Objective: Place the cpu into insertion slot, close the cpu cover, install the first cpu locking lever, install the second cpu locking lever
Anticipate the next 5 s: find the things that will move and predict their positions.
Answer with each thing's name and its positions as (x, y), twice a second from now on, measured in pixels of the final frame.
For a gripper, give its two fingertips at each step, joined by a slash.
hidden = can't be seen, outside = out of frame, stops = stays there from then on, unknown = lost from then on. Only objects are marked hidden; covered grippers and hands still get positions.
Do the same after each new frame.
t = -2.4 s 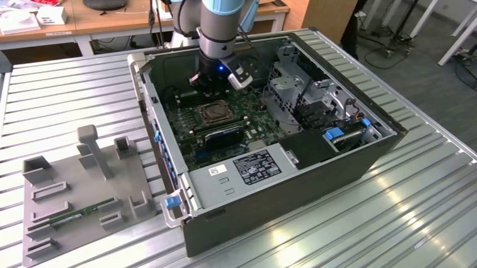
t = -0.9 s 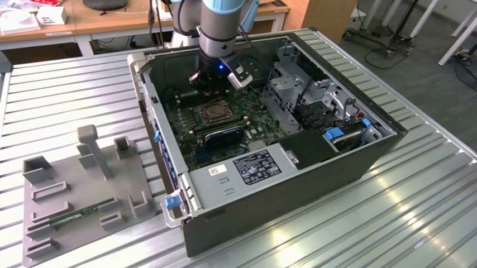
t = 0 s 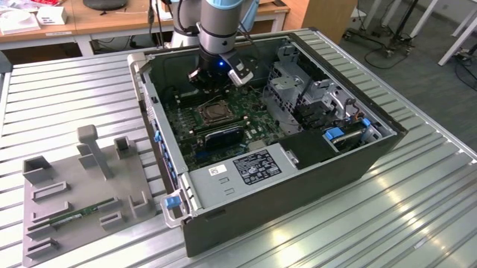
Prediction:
gripper: (211, 97)/(210, 97) (211, 97)/(210, 97) (211, 94)/(211, 94) (211, 92)/(210, 92) (208, 93)/(208, 93) (204, 94)/(204, 94) (201, 94)/(200, 94) stops

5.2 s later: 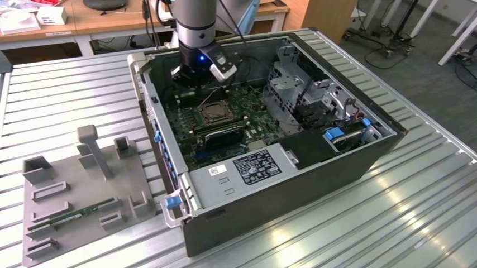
gripper: (198, 94)/(198, 94) (201, 94)/(200, 94) (204, 93)/(203, 93) (206, 93)/(206, 93) (207, 93)/(207, 93) stops

